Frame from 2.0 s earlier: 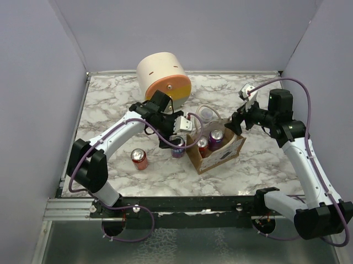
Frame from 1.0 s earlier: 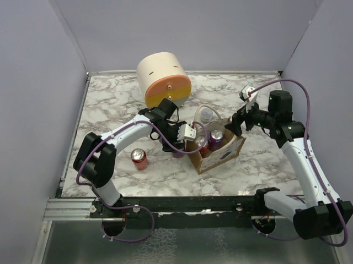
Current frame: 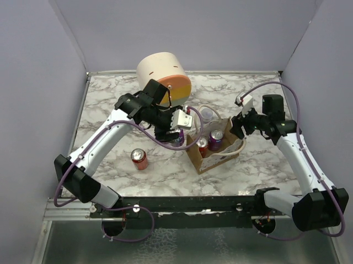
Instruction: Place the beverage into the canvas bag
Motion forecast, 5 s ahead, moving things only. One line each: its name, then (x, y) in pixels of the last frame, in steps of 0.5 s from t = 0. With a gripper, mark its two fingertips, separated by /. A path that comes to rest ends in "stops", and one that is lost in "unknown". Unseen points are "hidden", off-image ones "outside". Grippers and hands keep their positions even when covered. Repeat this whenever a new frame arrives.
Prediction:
purple soda can: (177, 137) (194, 129) (212, 127) (224, 128) (228, 130) (221, 138) (212, 147) (213, 149) (213, 151) (213, 152) hidden
robot's left gripper: (178, 126)/(175, 142) (196, 120)/(194, 136) (213, 115)/(214, 129) (223, 118)/(224, 131) (226, 120)/(227, 133) (221, 127)/(220, 141) (212, 138)/(209, 151) (214, 142)/(210, 156) (217, 143)/(213, 157) (218, 145)/(212, 158) (217, 148)/(211, 160)
robot's right gripper: (230, 130)/(239, 121) (230, 129)/(236, 124) (234, 130)/(237, 127) (237, 129)/(239, 127) (238, 129)/(240, 127) (237, 129)/(240, 128) (236, 130)/(239, 128) (235, 131)/(239, 128) stops

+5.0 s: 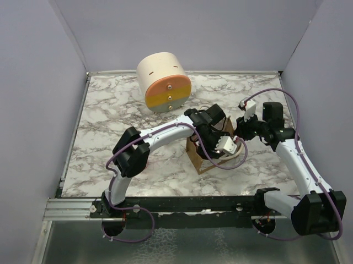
robot's left gripper: (217, 148)/(211, 160) (217, 148)/(211, 160) (217, 148)/(211, 160) (217, 147)/(211, 162) (218, 144)/(211, 160) (217, 135)/(211, 152) (193, 115)/(192, 134) (154, 111)/(163, 129) (156, 118)/(166, 133) (160, 122)/(168, 135) (163, 125)/(169, 135)

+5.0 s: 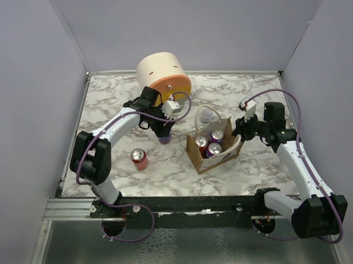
purple soda can: (164, 134) (170, 105) (203, 116) (220, 121) (229, 126) (230, 128) (231, 130) (230, 133) (229, 136) stops
robot's left gripper: (163, 125)/(169, 135) (165, 95)/(171, 109) (198, 102)/(201, 117) (218, 110)/(221, 122) (226, 116)/(229, 128) (227, 118)/(230, 129) (229, 120)/(231, 132) (228, 122)/(230, 134) (228, 124)/(229, 136) (228, 126)/(229, 138) (228, 129)/(229, 140)
robot's right gripper: (232, 133)/(238, 128) (236, 131)/(240, 128) (239, 129)/(241, 128) stops

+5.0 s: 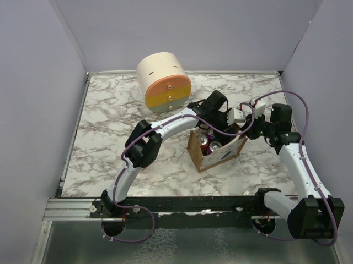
red soda can: (140, 159) (140, 159) (140, 159) (140, 159) (140, 159) (140, 159) (140, 159) (140, 159) (140, 159) (140, 159) (147, 149)
robot's left gripper: (228, 129)/(229, 140) (228, 129)/(229, 140) (228, 127)/(231, 142) (229, 126)/(231, 141) (232, 115)/(233, 133) (208, 111)/(209, 130) (154, 124)/(159, 144) (137, 138)/(144, 156) (136, 143)/(145, 160) (135, 150)/(142, 164) (144, 139)/(148, 151)

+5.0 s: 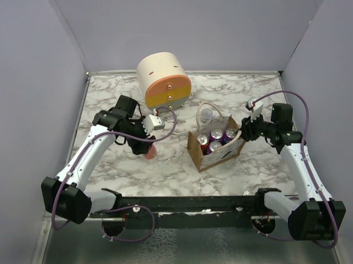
red soda can: (147, 149) (168, 119) (187, 116) (213, 117) (226, 127) (233, 134) (234, 136) (234, 137) (235, 137) (236, 137) (234, 141)
robot's left gripper: (143, 139)/(148, 152) (161, 109)/(164, 124) (183, 104)/(185, 118) (210, 106)/(212, 118) (227, 119)/(229, 129) (232, 123)/(234, 134) (233, 125)/(235, 136) (235, 126)/(237, 138) (237, 126)/(240, 137) (240, 125)/(242, 136) (235, 131)/(236, 141)
robot's right gripper: (236, 132)/(241, 128) (236, 126)/(241, 122) (234, 140)/(236, 135) (238, 152)/(239, 149) (242, 155)/(242, 153) (245, 158)/(245, 157) (245, 159)/(246, 158) (245, 159)/(246, 158) (245, 158)/(245, 157) stops

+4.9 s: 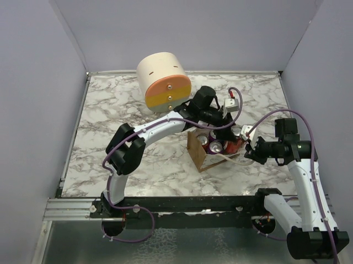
red soda can: (234, 140) (230, 143) (227, 146) stops
robot's left gripper: (236, 129)/(237, 140) (231, 133)/(230, 144) (228, 136)/(226, 148) (229, 139)/(226, 151) (229, 139)/(227, 151) (229, 139)/(227, 151) (229, 139)/(227, 152) (229, 139)/(226, 153) (230, 136)/(225, 151) (214, 114)/(212, 130) (180, 79)/(189, 98)
robot's right gripper: (244, 155)/(245, 155) (244, 155)/(244, 154) (243, 155)/(243, 154) (243, 154)/(243, 153) (243, 154)/(243, 153) (243, 153)/(243, 152) (243, 153)/(243, 152) (243, 154)/(243, 152) (243, 154)/(243, 152) (243, 146)/(244, 144) (240, 130)/(246, 122)

